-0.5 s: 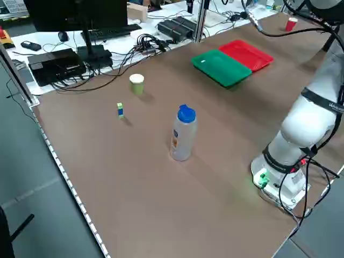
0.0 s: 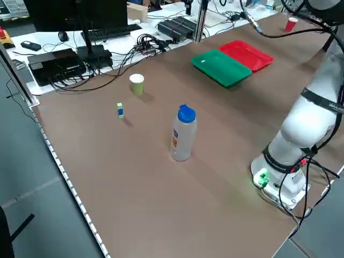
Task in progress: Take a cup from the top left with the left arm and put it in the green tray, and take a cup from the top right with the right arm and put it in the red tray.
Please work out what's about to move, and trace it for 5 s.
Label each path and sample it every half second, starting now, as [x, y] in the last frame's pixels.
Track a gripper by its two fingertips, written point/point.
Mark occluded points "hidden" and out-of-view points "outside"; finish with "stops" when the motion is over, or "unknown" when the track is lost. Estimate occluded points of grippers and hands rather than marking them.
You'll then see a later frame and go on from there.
green paper cup: [137, 84] [137, 84] [137, 84] [137, 84] [137, 84] [148, 77] [167, 64] [185, 54] [204, 58] [223, 63] [222, 63]
red paper cup: [291, 24] hidden hidden hidden hidden hidden hidden hidden hidden hidden [255, 38]
left gripper: [188, 15]/[190, 10] [165, 40]/[172, 33] [142, 65]/[154, 57] [137, 74]/[148, 68] [138, 80]/[146, 77] [149, 73]/[155, 71] [168, 59]/[172, 57] [187, 48]/[189, 47] [206, 53]/[208, 52] [225, 59]/[227, 56] [222, 53]/[225, 47]
right gripper: outside outside [295, 10]/[303, 13] [292, 13]/[299, 16] [289, 18]/[295, 20] [288, 20]/[293, 22] [288, 20]/[292, 22] [287, 20]/[291, 21] [283, 18]/[287, 19] [279, 16]/[283, 18] [257, 30]/[260, 31]

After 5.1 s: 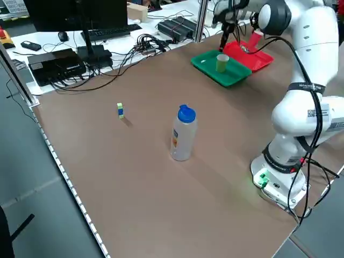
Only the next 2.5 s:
red paper cup: [255, 38] [253, 46] [251, 50] stops
left gripper: [221, 52]/[225, 45] [209, 32]/[213, 26] [200, 20]/[204, 13] [196, 16]/[199, 10] [192, 12]/[195, 7] [190, 10]/[192, 5]
right gripper: [253, 32]/[256, 33] [249, 41]/[253, 41] [247, 46]/[251, 45] outside outside outside

